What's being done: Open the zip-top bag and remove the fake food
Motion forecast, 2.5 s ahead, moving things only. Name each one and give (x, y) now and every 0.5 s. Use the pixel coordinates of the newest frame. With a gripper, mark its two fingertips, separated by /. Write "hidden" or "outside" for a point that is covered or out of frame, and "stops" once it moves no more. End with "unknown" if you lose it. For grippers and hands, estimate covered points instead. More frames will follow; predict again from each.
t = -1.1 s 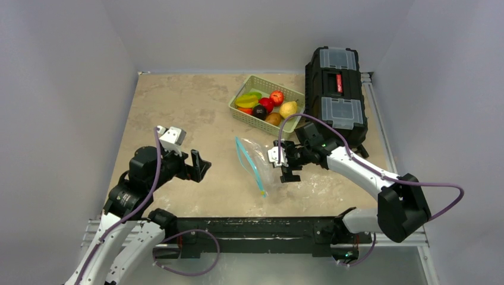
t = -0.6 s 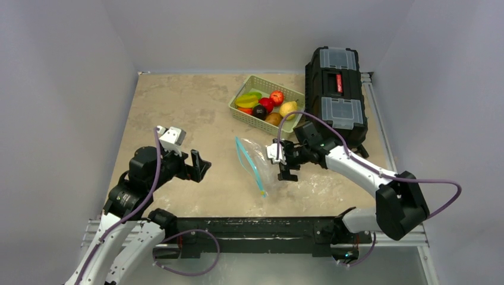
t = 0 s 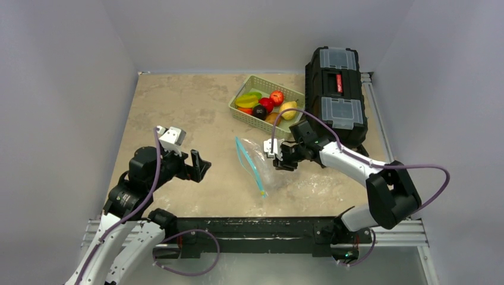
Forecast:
clear zip-top bag with blue zipper: (265, 164) (268, 164) (283, 166) stops
robot's right gripper: (276, 168)/(275, 164) (277, 166)/(277, 166) (292, 170)/(292, 166) (299, 166)/(306, 143) (300, 132)/(318, 112) (297, 129)/(316, 110)

